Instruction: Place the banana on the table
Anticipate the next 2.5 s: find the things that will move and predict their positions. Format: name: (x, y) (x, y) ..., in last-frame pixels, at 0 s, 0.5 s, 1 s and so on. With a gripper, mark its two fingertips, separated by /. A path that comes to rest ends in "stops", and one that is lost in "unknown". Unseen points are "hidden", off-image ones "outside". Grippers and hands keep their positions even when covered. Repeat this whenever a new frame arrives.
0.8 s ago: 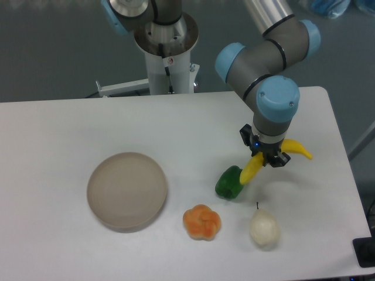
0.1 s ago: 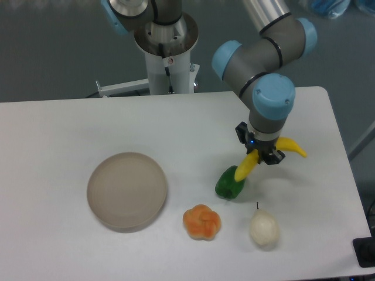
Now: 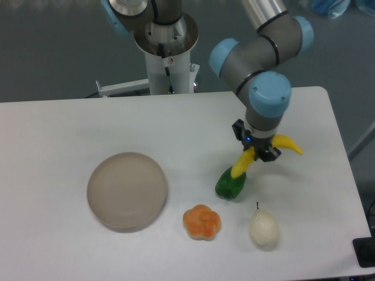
yellow banana: (264, 152) (240, 130) (222, 123) (213, 123) (211, 125) (211, 125)
gripper: (252, 155)/(250, 152) (228, 131)/(226, 129) (211, 121)/(208, 119) (205, 127)/(199, 120) (213, 135)/(196, 114) (236, 147)/(217, 126)

